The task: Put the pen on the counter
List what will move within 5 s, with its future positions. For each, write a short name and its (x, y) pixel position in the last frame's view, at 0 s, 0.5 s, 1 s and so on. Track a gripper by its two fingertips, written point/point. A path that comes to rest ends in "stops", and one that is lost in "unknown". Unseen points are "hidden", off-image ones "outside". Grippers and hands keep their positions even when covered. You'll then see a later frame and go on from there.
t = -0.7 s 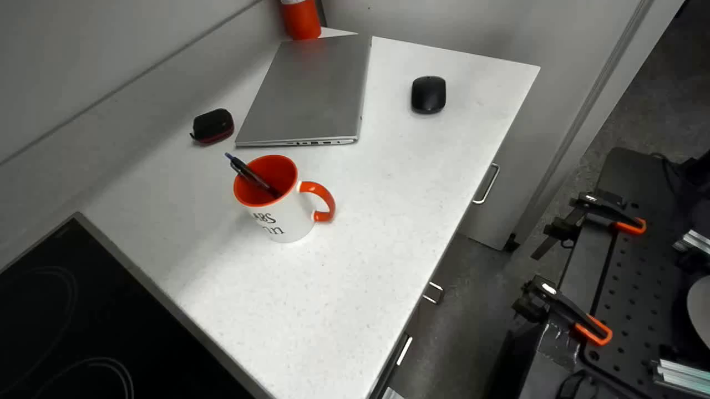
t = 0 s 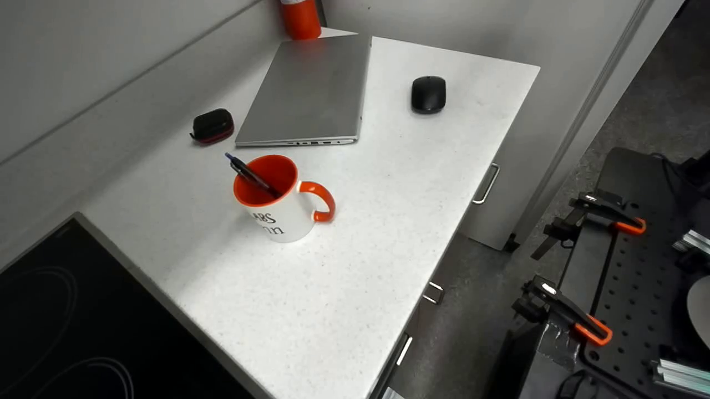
black robot gripper: outside outside (309, 85)/(355, 47) (296, 105)/(342, 62) (242, 140)/(293, 92) (209, 161)/(262, 113) (208, 178)/(259, 128) (212, 188)/(257, 141) (217, 192)/(253, 153) (224, 193)/(249, 164) (232, 182)/(238, 174)

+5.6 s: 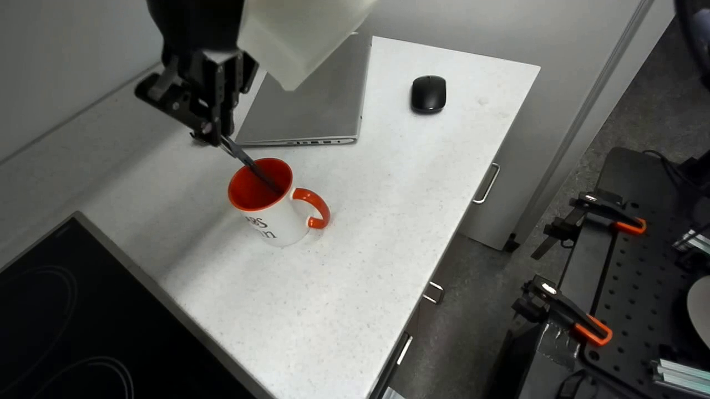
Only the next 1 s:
black pen: (254, 167) (312, 110) (387, 153)
black robot gripper: (216, 140)/(224, 132) (269, 86)/(276, 79) (355, 141)/(362, 134)

